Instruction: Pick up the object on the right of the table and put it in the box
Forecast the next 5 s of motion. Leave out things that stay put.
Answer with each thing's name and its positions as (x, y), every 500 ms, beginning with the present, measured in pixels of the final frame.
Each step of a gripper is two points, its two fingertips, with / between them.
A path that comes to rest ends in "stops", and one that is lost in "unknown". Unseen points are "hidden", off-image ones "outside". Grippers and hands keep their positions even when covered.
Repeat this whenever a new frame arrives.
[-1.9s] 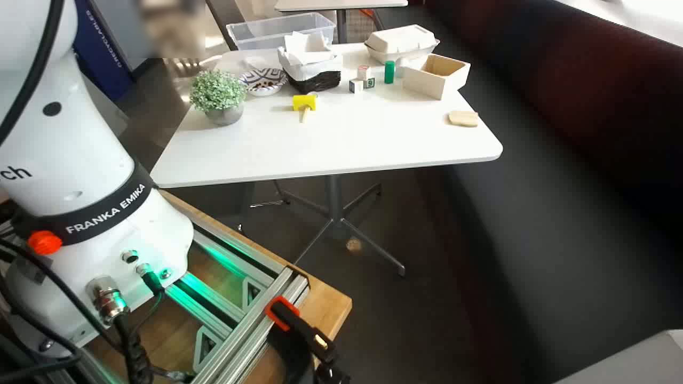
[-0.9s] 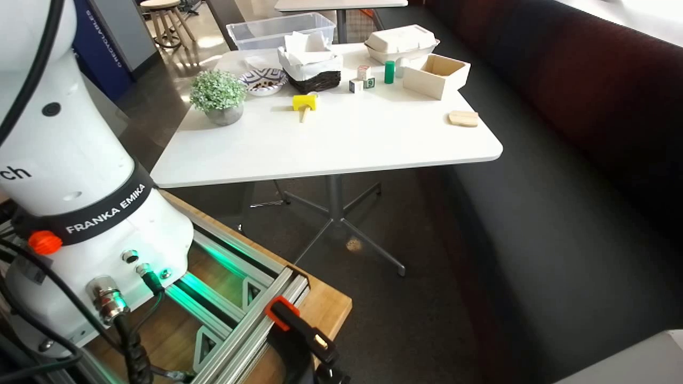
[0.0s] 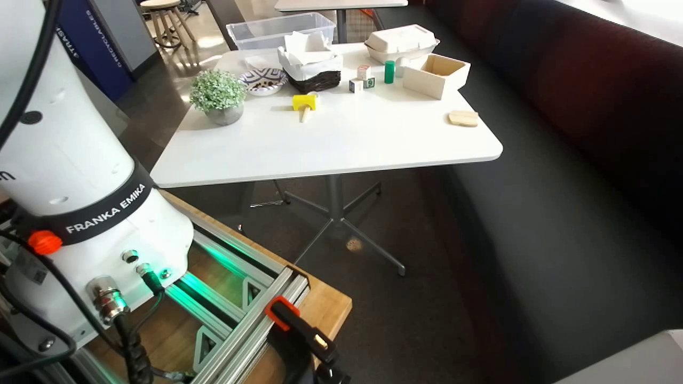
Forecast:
gripper: outside (415, 8)/outside (454, 38)/(451, 19) (453, 38)/(450, 19) (456, 71)/(457, 52) (466, 96)/(467, 80) (468, 106)/(469, 92) (468, 115)/(469, 102) (471, 124)/(470, 111) (471, 123)/(470, 111) (473, 117)/(472, 111)

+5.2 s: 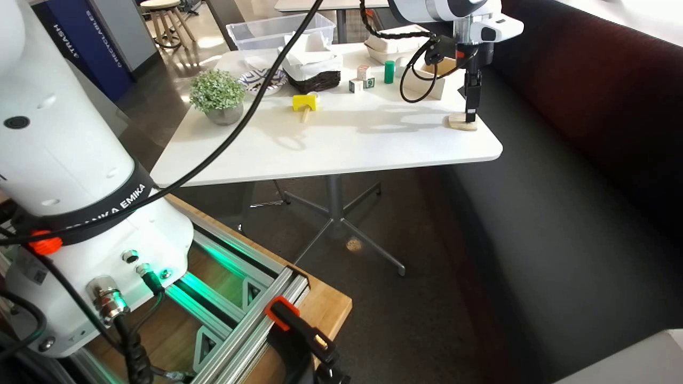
light wooden block: (462, 123) (462, 123) (462, 123) (462, 123) (462, 123) (462, 123) (462, 113) (459, 77) (453, 47) (440, 41) (438, 55)
gripper: (471, 121)/(470, 112) (466, 118)/(465, 104) (470, 118)/(468, 101) (471, 131)/(469, 112) (465, 132)/(463, 113) (463, 134)/(461, 116) (464, 131)/(463, 117) (465, 104)/(463, 91) (456, 49)/(450, 38) (443, 47)/(437, 35) (441, 60)/(437, 46)

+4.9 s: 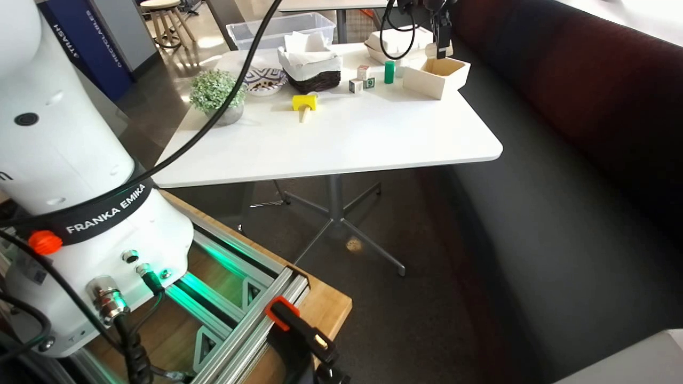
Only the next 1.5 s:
light wooden block: (439, 50) (435, 69) (434, 76) (434, 76)
gripper: (441, 58)/(437, 44) (443, 57)/(438, 39) (441, 42)/(434, 32) (428, 15)/(407, 15)

